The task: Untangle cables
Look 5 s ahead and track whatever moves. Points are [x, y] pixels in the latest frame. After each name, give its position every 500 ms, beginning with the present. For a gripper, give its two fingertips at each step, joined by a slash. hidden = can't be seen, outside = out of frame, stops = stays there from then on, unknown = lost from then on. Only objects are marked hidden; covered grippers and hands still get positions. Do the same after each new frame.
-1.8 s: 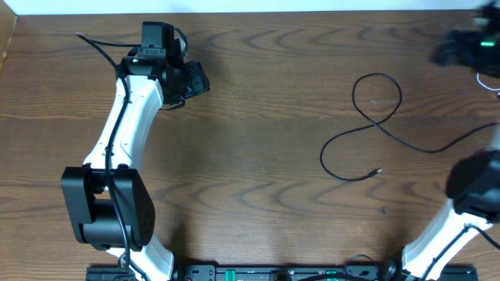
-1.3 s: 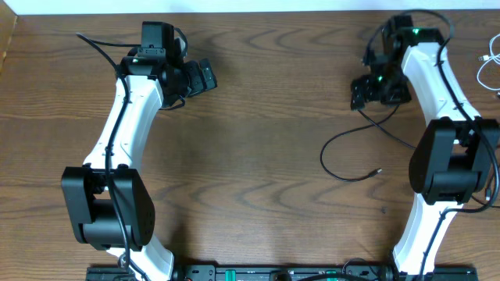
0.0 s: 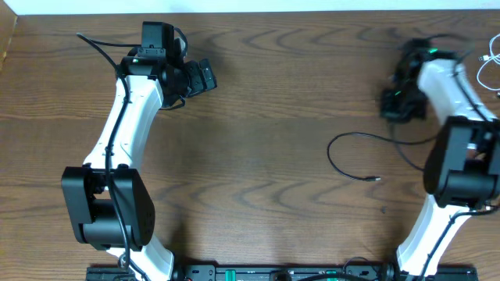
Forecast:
black cable: [408, 142] [430, 113] [477, 113] [480, 138] stops
robot's right gripper: [393, 120]/[393, 120] outside outside outside [450, 44]/[496, 54] [456, 51]/outside [433, 75]/[494, 68] [413, 98]/[476, 82] [383, 144]/[435, 133] [368, 160]/[414, 149] [366, 162]/[411, 151]

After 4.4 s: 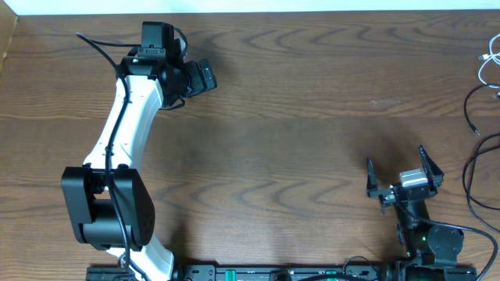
robot's left gripper: [182, 93]/[214, 80] [182, 93]/[214, 80] [182, 93]/[214, 80] [177, 94]/[210, 81] [161, 85]/[198, 80] [135, 136]/[176, 130] [134, 149]/[175, 145] [132, 149]/[174, 145] [140, 159]/[179, 155] stops

